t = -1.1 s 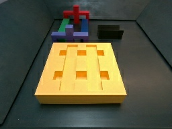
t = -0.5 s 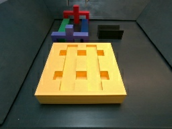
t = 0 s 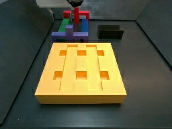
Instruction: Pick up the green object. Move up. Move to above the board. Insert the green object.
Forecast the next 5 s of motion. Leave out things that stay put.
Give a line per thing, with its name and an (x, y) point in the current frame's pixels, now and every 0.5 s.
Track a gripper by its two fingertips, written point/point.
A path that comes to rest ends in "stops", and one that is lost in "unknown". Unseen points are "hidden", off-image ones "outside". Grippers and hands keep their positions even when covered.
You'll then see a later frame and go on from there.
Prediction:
robot gripper: (54, 22)/(71, 22) (55, 26)/(71, 25) (56, 29)/(70, 28) (57, 28)/(68, 28) (58, 28)/(66, 28) (57, 28)/(65, 28) outside outside outside outside outside

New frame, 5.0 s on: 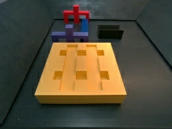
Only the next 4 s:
green bar: hidden hidden (53, 7) (59, 27) (64, 45) (65, 54) (67, 62) (68, 64) (69, 66)
robot gripper: outside outside (47, 5)/(66, 6) (53, 25)/(70, 25) (58, 42)/(73, 42) (59, 50)/(74, 50) (61, 57)/(74, 58) (62, 59)/(76, 59) (63, 61)/(77, 61)

